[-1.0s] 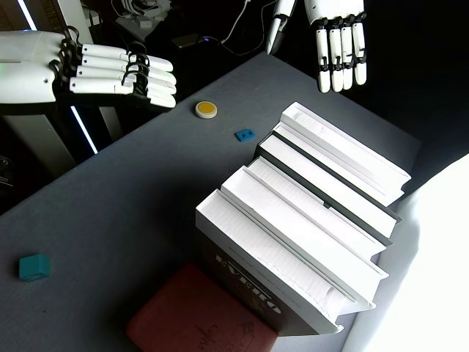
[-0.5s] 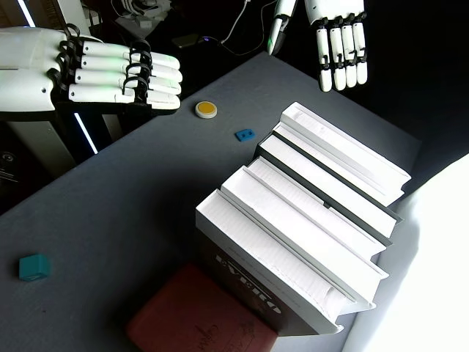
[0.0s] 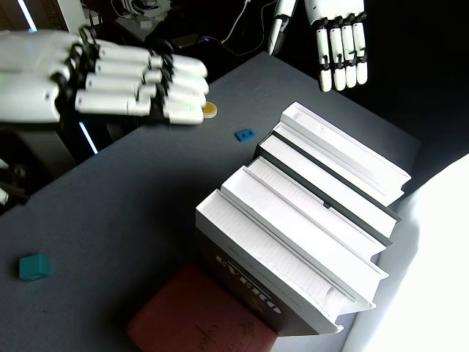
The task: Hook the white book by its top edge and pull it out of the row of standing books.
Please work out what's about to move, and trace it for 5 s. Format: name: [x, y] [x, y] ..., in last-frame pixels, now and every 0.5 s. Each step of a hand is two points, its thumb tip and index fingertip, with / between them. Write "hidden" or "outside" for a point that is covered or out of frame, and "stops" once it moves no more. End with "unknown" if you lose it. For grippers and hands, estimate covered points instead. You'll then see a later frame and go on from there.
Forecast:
white hardcover book: [280, 254] [280, 254] [280, 254] [279, 253] [278, 252] [271, 243] [258, 228] [247, 216] [237, 207] [231, 201] [226, 197]
left white robot hand: [130, 85]/[205, 70] [150, 111]/[229, 104] [170, 138]/[254, 138] [177, 145]/[255, 153] [185, 151]/[257, 167] [171, 144]/[242, 162] [147, 131]/[216, 145] [132, 122]/[198, 134] [122, 116]/[186, 126] [120, 113]/[183, 121] [117, 113]/[179, 122]
right white robot hand: [271, 54]/[326, 90] [273, 53]/[328, 89] [274, 52]/[331, 87] [279, 50]/[337, 84] [284, 48]/[343, 81] [286, 47]/[344, 79] [285, 47]/[343, 80] [284, 47]/[342, 80] [281, 46]/[340, 79] [279, 50]/[333, 84] [270, 56]/[323, 92]

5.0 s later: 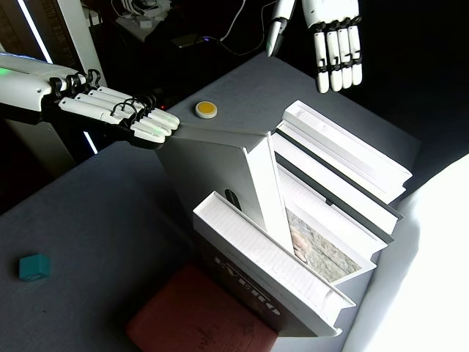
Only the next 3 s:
white hardcover book: [226, 197] [218, 194] [203, 205] [202, 208] stops
left white robot hand: [117, 113]/[179, 122] [112, 118]/[171, 128] [99, 143]/[145, 166] [100, 147]/[146, 169] [95, 116]/[142, 133] [108, 98]/[165, 109] [121, 80]/[187, 85]
right white robot hand: [270, 56]/[323, 92] [265, 61]/[321, 97] [268, 68]/[329, 100] [267, 73]/[327, 106] [256, 74]/[315, 108] [251, 76]/[309, 109] [246, 77]/[303, 111]

